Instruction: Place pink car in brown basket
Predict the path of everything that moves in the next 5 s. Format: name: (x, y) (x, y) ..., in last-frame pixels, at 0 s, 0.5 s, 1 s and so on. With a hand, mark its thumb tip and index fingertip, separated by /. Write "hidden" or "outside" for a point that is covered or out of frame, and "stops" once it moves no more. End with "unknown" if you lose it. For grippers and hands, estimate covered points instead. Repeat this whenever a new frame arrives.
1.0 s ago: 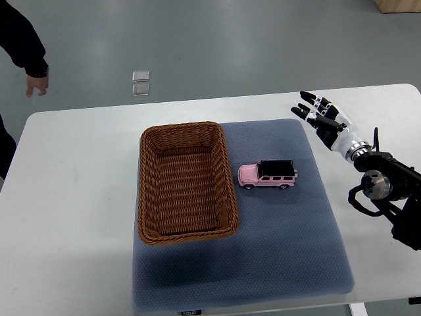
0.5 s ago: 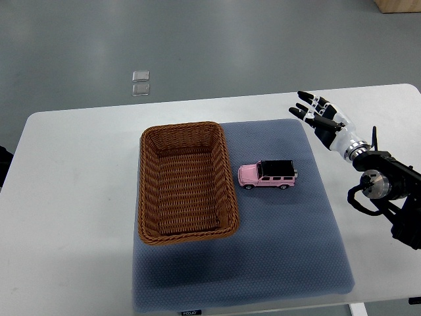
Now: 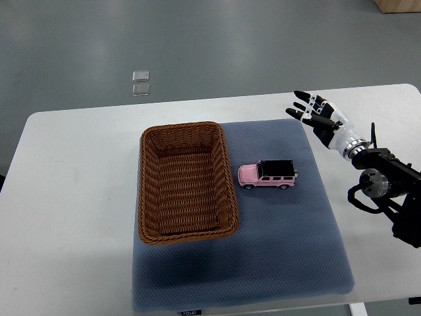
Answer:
pink toy car: (268, 174) (268, 174) (268, 174) (268, 174) (269, 175) (273, 170) (270, 142) (254, 122) (193, 143) (185, 169) (187, 170)
white and black robot hand: (303, 119)/(286, 111) (290, 120)/(273, 113) (258, 136)/(252, 105) (266, 169)/(243, 142) (273, 184)/(250, 160) (283, 181)/(259, 160) (280, 153)/(257, 132) (265, 134)/(242, 111) (206, 155)/(180, 131) (197, 178)/(171, 160) (200, 176)/(175, 157)

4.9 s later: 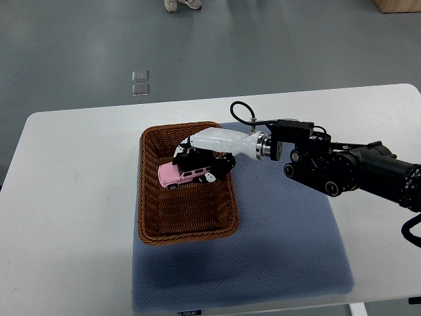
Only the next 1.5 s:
white and black robot hand: (199, 180)/(174, 163) (204, 162)/(179, 138) (241, 118)/(234, 90) (297, 92)/(293, 73)
human hand on the right: outside outside (262, 9)/(257, 12) (324, 43)/(318, 42)

